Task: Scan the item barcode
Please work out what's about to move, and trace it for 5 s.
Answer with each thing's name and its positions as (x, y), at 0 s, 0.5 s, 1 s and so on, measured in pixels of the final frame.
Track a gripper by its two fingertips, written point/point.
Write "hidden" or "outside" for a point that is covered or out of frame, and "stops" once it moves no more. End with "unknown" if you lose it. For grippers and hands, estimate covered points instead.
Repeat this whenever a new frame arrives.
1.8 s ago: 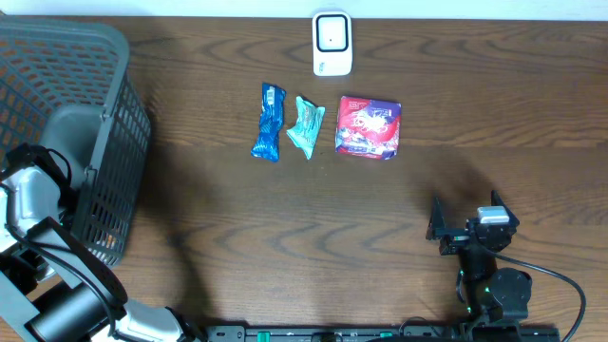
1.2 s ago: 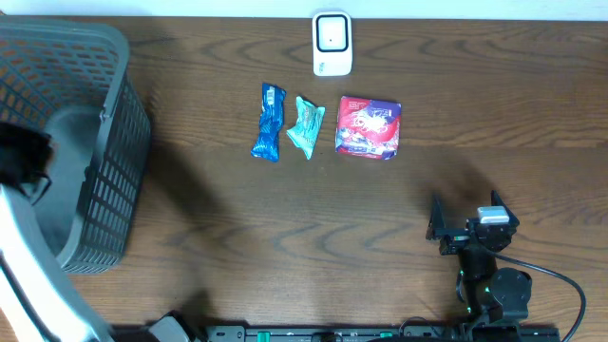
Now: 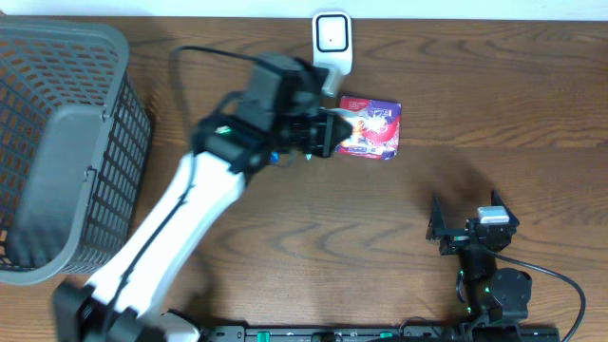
small orange tissue pack: (346, 123) (396, 93) (421, 134) (432, 150) stops
robot's left gripper: (346, 127)/(348, 128) (398, 92)/(401, 94) (413, 110)/(430, 122) (385, 94)/(404, 102) (263, 113)/(298, 117) (209, 141)/(260, 143) (207, 146)/(258, 148) stops
robot's right gripper: (435, 196)/(488, 192) (435, 196)/(488, 192) (435, 196)/(488, 192) (435, 196)/(488, 192) (435, 196)/(488, 192) (411, 203)/(454, 188) (408, 214)/(446, 184) (435, 155)/(485, 155) (413, 155)/(455, 159) (441, 137)/(466, 142) (431, 145)/(446, 150)

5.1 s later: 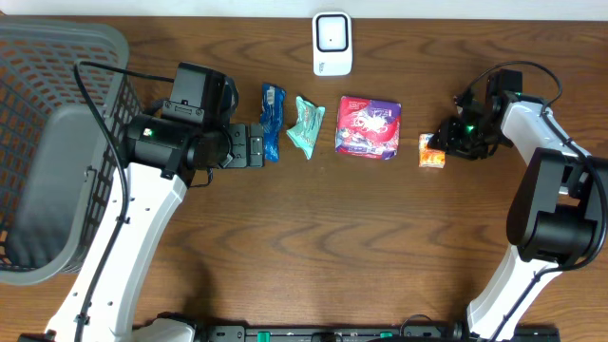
small orange tissue pack: (432, 150) (421, 150) (422, 135) (383, 156) (370, 147) (371, 94) hidden hidden (530, 66) (550, 97) (560, 100)
robot's right gripper: (430, 145)/(444, 150) (424, 148)/(424, 148) (426, 132)/(426, 132) (385, 152)/(385, 152) (371, 145)/(371, 145) (371, 54)/(371, 54) (349, 28)/(350, 28) (395, 19)/(396, 19) (561, 55)/(561, 55) (550, 74)/(596, 90) (482, 58)/(516, 76)

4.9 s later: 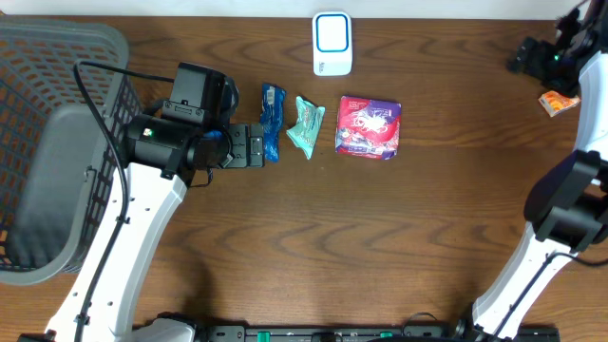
red and purple package: (368, 127) (368, 127) (369, 127) (363, 129) (355, 132) (355, 136) (366, 144) (371, 147) (369, 146) (372, 143) (387, 138)
robot's right gripper: (502, 60)/(541, 78) (397, 105)/(426, 119) (377, 137)/(395, 144) (365, 133)/(366, 134) (357, 126)/(357, 126) (382, 149)/(398, 158) (384, 125)/(416, 127) (336, 140)/(367, 136) (352, 150)/(355, 150) (351, 118)/(353, 118) (386, 130)/(387, 132)

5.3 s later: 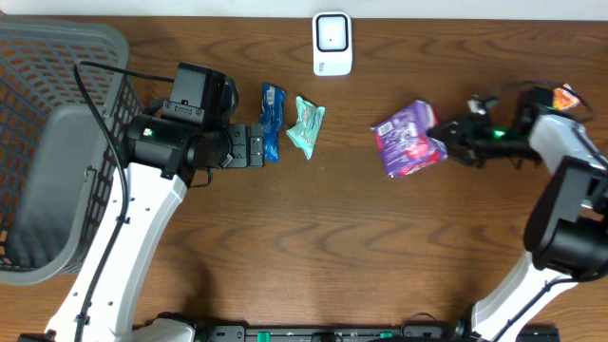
red and purple package: (409, 139) (414, 145) (422, 147) (440, 135) (458, 123) (418, 129) (380, 139) (378, 139) (377, 139) (360, 95) (340, 39)
robot's right gripper: (431, 135)/(437, 147) (447, 134)/(470, 154) (436, 155)/(460, 171) (437, 162)/(437, 162) (473, 129)/(473, 129) (411, 134)/(428, 133) (361, 99)/(406, 100) (399, 113)/(434, 122) (386, 153)/(395, 156) (369, 96)/(371, 97) (348, 38)/(349, 40)

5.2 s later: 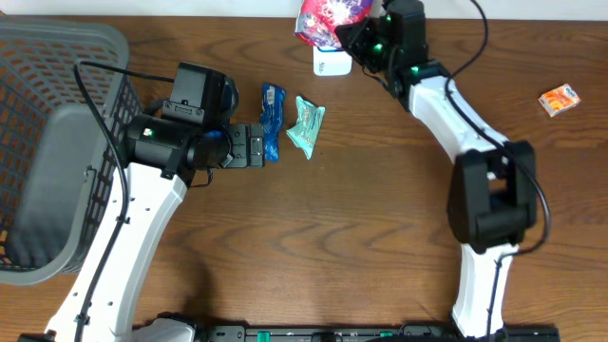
red and purple package: (333, 17) (398, 40) (501, 65) (536, 84) (542, 84) stops
teal wipes packet: (306, 126) (306, 126) (306, 126) (306, 126) (306, 126) (306, 126) (306, 126) (315, 122) (331, 114) (367, 119) (367, 144)
robot's right gripper: (338, 35)/(340, 36) (412, 45)/(414, 46) (535, 74)/(537, 75) (518, 74)/(558, 94) (458, 53)/(492, 66) (321, 88)/(354, 89) (282, 126)/(314, 124) (310, 134)/(315, 134) (336, 121)/(336, 121) (370, 129)/(370, 130) (399, 148)/(406, 157)

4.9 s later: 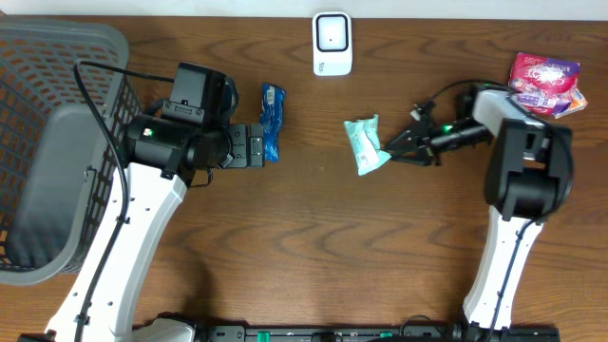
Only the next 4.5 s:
teal wipes packet: (367, 144) (367, 144) (373, 145) (379, 146) (384, 148) (389, 154) (392, 158) (392, 158) (388, 159) (426, 139)
robot's right gripper: (389, 149)/(395, 157) (405, 114)/(405, 114) (360, 132)/(360, 132) (372, 141)/(374, 141) (388, 121)/(388, 121) (387, 146)/(387, 146) (386, 129)/(416, 128) (387, 144)/(412, 151) (389, 149)/(389, 149) (428, 122)/(428, 122)

